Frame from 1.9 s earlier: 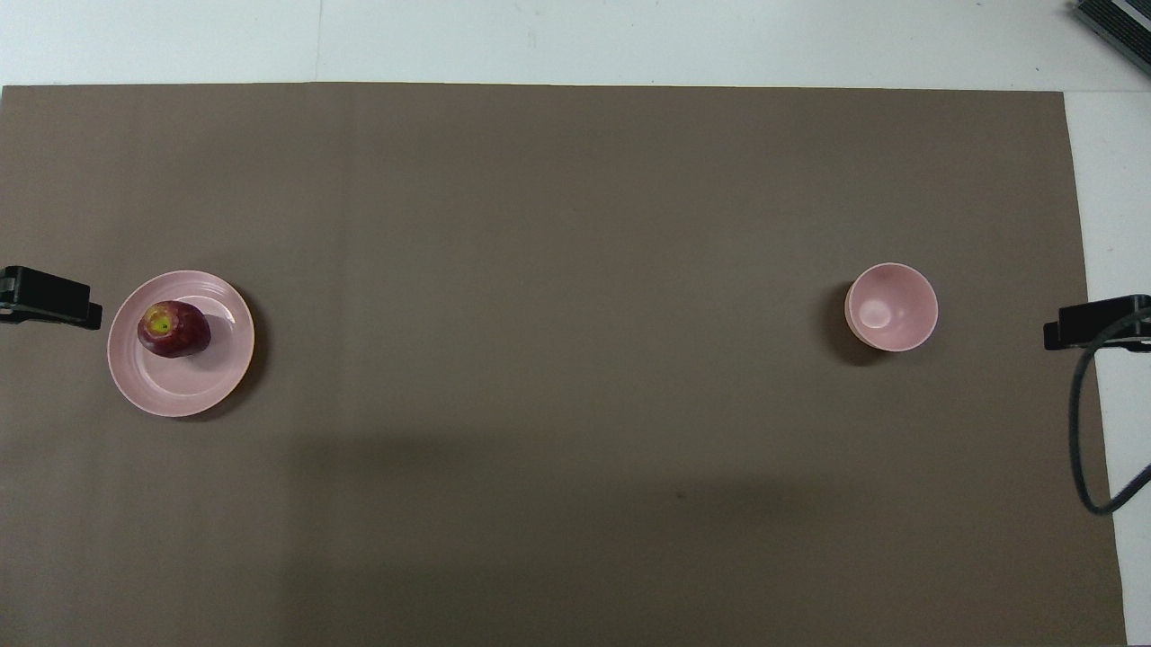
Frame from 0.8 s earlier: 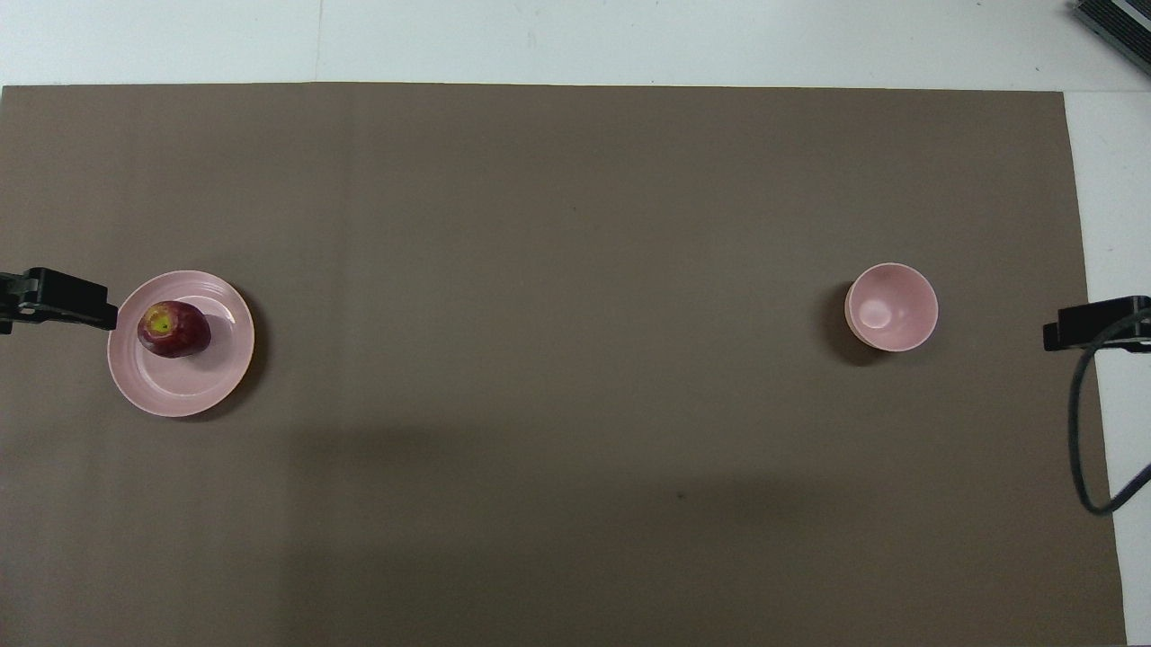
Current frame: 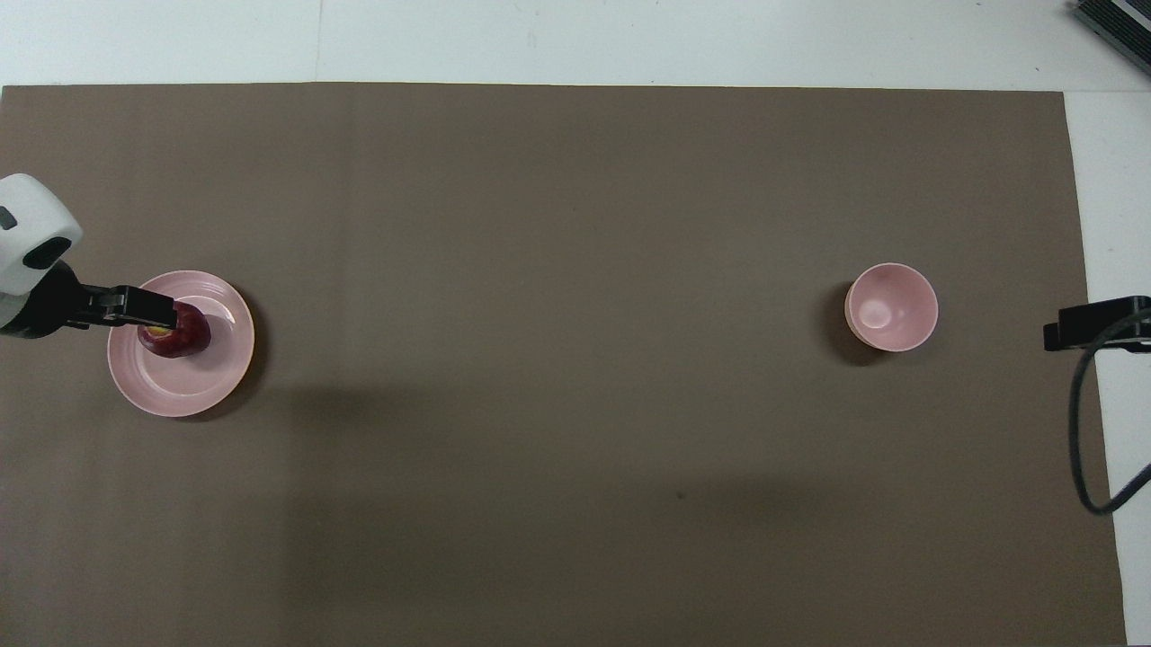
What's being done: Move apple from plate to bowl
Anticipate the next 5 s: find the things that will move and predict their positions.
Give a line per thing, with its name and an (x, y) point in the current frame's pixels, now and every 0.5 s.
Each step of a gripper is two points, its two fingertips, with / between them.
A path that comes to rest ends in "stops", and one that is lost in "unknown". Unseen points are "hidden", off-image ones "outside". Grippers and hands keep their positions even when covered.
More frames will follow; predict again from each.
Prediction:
dark red apple: (174, 329) (174, 329) (174, 329) (174, 329) (174, 329) (174, 329) (161, 316) (129, 296) (122, 285) (154, 305) (245, 342)
robot's left gripper: (167, 318)/(84, 318) (177, 318)/(101, 315) (195, 317)/(126, 315) (209, 327)/(142, 325) (216, 332)/(150, 330) (214, 334)/(161, 332) (196, 324)/(141, 322) (159, 301)/(97, 301) (159, 274)/(96, 289) (190, 294)/(129, 313) (280, 339)/(223, 359)
robot's right gripper: outside/(1053, 338) outside/(1053, 338) outside/(1053, 338) outside/(1053, 339) outside/(1053, 339) outside/(1053, 339) outside/(1054, 339) (1118, 350)/(1020, 347) (977, 347)/(899, 348) (912, 354)/(848, 362) (866, 357)/(815, 365)

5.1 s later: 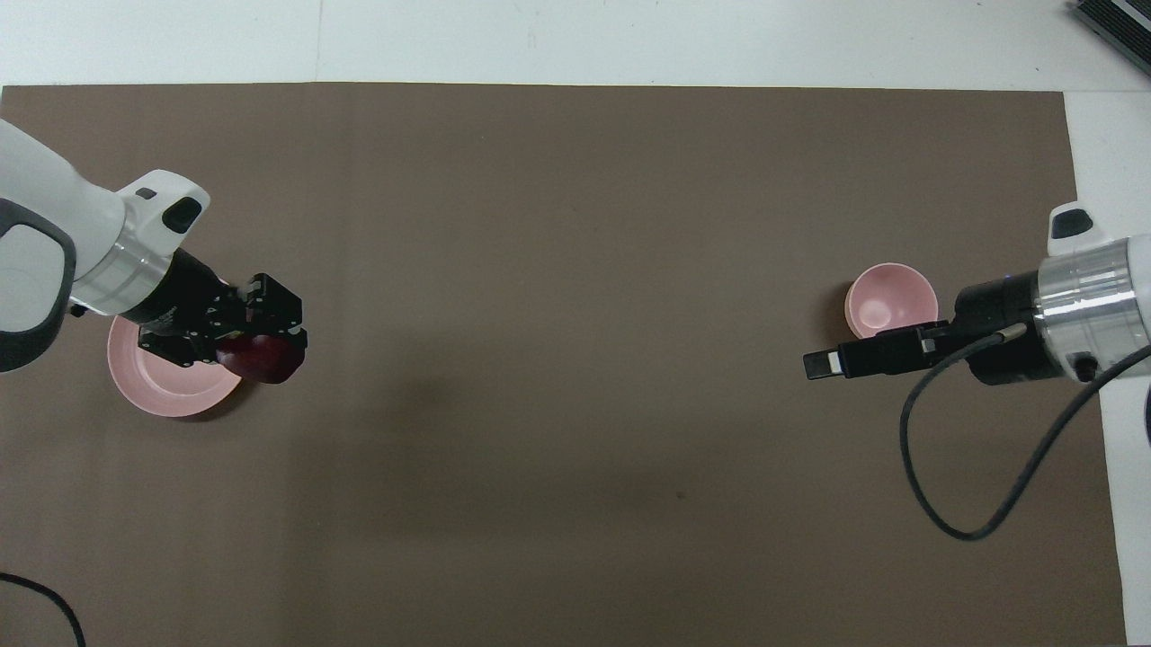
dark red apple: (261, 349) (407, 359) (518, 343) (616, 335) (693, 362) (743, 395) (770, 417) (775, 419) (774, 417) (778, 423) (779, 427)
robot's left gripper: (299, 340)/(243, 361) (443, 340)/(394, 383) (555, 310)/(520, 373) (639, 297)/(623, 370) (721, 323)/(709, 399) (768, 354)/(755, 432) (794, 375)/(780, 454) (799, 376)/(784, 456) (797, 375)/(783, 454) (800, 382)/(788, 461) (801, 382)/(788, 467)
robot's right gripper: (860, 357)/(810, 366) (832, 359)/(799, 370) (786, 362)/(774, 362) (758, 391)/(746, 369) (753, 400)/(739, 369) (751, 400)/(737, 369) (752, 410)/(740, 382) (767, 427)/(760, 403) (769, 435)/(762, 415) (766, 440)/(758, 424) (767, 442)/(758, 426)

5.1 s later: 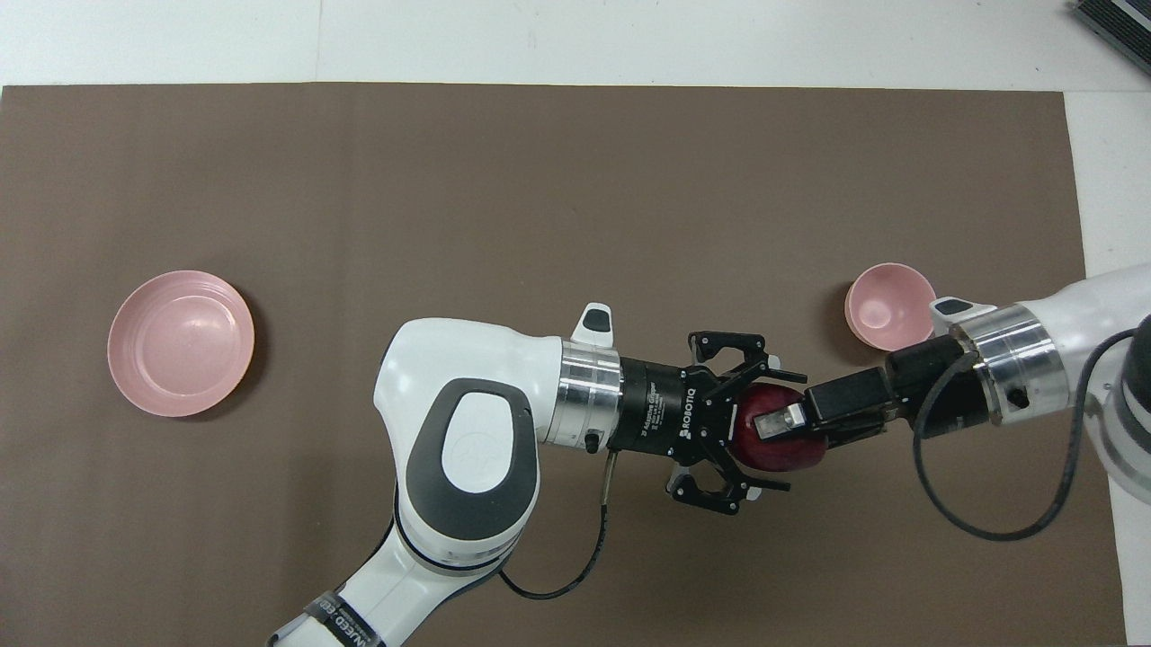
dark red apple: (779, 428) (823, 406) (867, 384) (899, 354) (908, 323) hidden hidden hidden (886, 303) stops
robot's left gripper: (802, 380)/(787, 476) (761, 360)/(743, 452) (669, 344)/(636, 419) (615, 365)/(561, 417) (544, 360)/(480, 392) (418, 326)/(348, 342) (317, 287)/(239, 288) (208, 265)/(126, 266) (109, 276)/(19, 284) (58, 309)/outside (64, 316)/outside
robot's right gripper: (767, 444)/(757, 429) (780, 441)/(767, 427) (862, 404)/(835, 397) (915, 367)/(868, 373) (942, 310)/(887, 334) (942, 259)/(889, 297) (928, 263)/(882, 302) (926, 278)/(881, 316) (925, 287)/(881, 324) stops

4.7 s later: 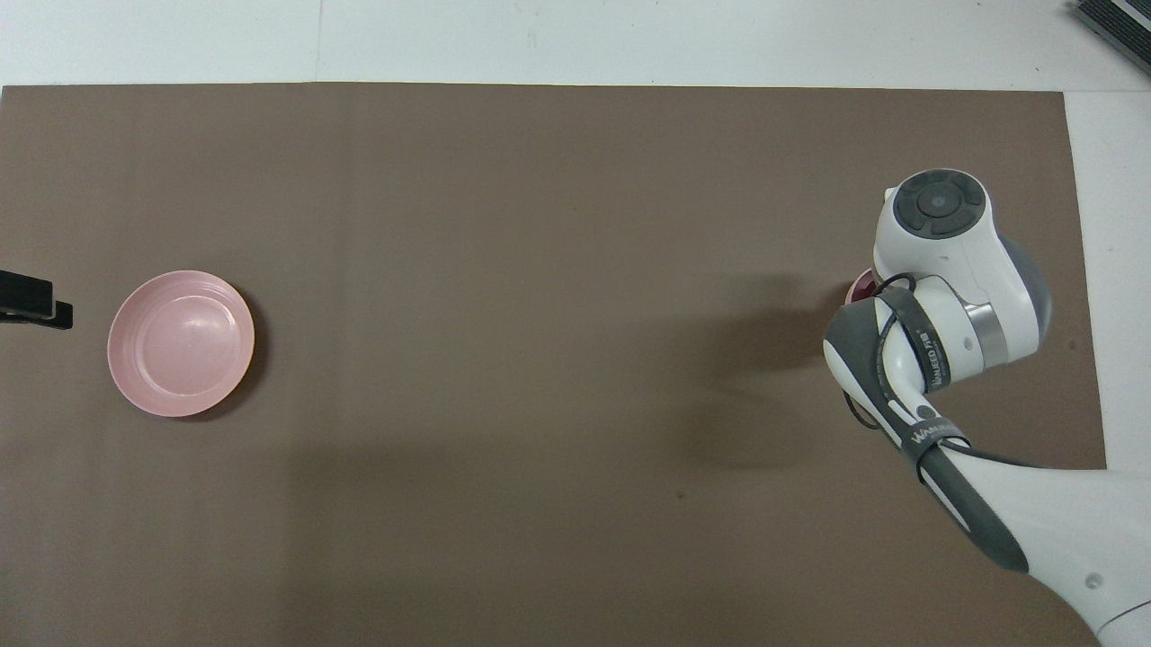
robot's left gripper: (59, 316)/outside (70, 317)/outside (67, 321)/outside (60, 322)/outside (60, 323)/outside (60, 326)/outside (62, 332)/outside stops
robot's right gripper: (924, 288)/(880, 324) (925, 286)/(878, 325) (929, 283)/(877, 325) (939, 269)/(878, 305) (976, 289)/(895, 303) (976, 317)/(886, 323) (1149, 361)/(1034, 357) outside/(1062, 360) outside/(1052, 361) outside/(1049, 352) outside/(1069, 354)

